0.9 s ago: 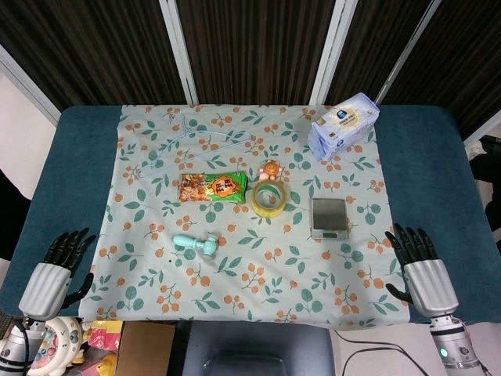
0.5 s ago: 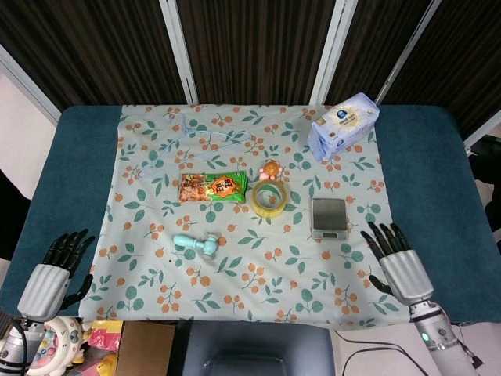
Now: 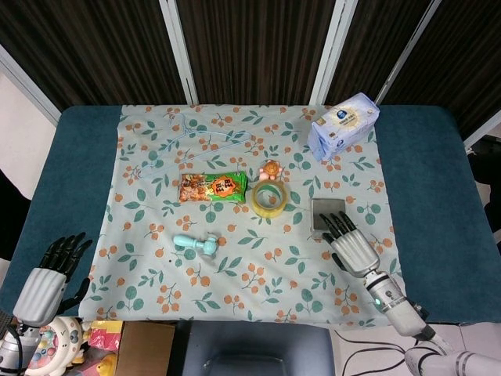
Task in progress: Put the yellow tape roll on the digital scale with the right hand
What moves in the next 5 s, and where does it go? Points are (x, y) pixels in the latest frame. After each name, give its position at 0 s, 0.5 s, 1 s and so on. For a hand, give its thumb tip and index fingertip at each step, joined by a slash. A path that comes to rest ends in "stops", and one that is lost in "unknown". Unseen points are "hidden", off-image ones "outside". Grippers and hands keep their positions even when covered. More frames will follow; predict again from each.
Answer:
yellow tape roll: (268, 198) (268, 198) (268, 198) (268, 198) (268, 198) (268, 198) (268, 198) (268, 200) (271, 200) (307, 206) (328, 212)
left robot hand: (87, 279)/(92, 240) (86, 278)/(91, 240) (86, 278)/(90, 239) (85, 277)/(89, 239) (85, 277)/(89, 239) (78, 276)/(81, 237) (75, 274)/(76, 235) (74, 274)/(75, 235) (73, 276)/(74, 237) (77, 278)/(79, 239) (79, 278)/(82, 239)
right robot hand: (333, 255)/(323, 234) (329, 251)/(320, 233) (325, 251)/(317, 233) (324, 251)/(316, 233) (320, 233)/(308, 206) (300, 218)/(286, 191) (282, 217)/(269, 196) (274, 218)/(263, 197) (276, 218)/(266, 197) (311, 224)/(302, 205) (332, 230)/(322, 212)

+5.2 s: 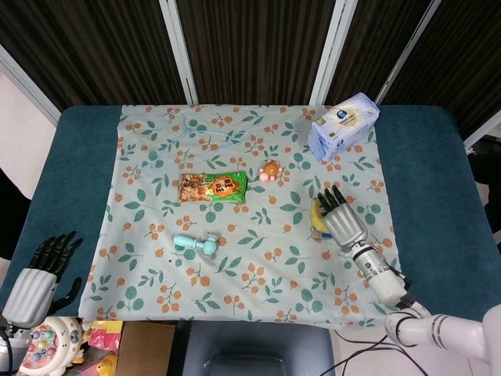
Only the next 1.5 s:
right robot hand: (331, 231)/(322, 213) (341, 233)/(328, 206) (368, 258)/(361, 213) (390, 285)/(395, 232)

